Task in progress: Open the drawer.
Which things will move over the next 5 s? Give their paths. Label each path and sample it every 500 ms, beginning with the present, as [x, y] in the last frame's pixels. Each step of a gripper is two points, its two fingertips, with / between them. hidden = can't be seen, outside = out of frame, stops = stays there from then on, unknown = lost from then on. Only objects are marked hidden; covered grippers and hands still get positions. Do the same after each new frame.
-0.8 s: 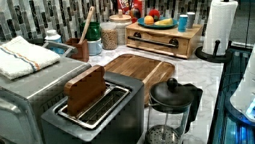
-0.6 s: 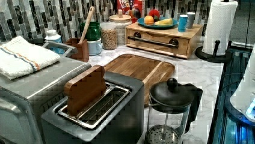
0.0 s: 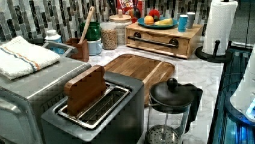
robot gripper: [113, 12]/[135, 9] [120, 21]/[137, 15] [128, 27]/[141, 19] [137, 28]/[148, 21] [145, 29]/[154, 22] [141, 35]/[150, 27] [143, 43]/[151, 35] [145, 48]/[152, 40] [143, 50]/[151, 42] [141, 51]/[149, 42] [139, 50]/[149, 41]

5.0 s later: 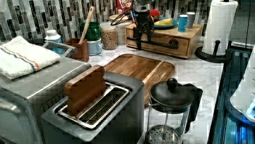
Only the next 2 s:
wooden drawer with black handle: [156, 42] [153, 46] [148, 51] stops
robot gripper: [139, 50]/[149, 41] [130, 55]/[141, 47] [121, 63]/[132, 54] [119, 64]/[131, 55] [119, 64]/[131, 55]

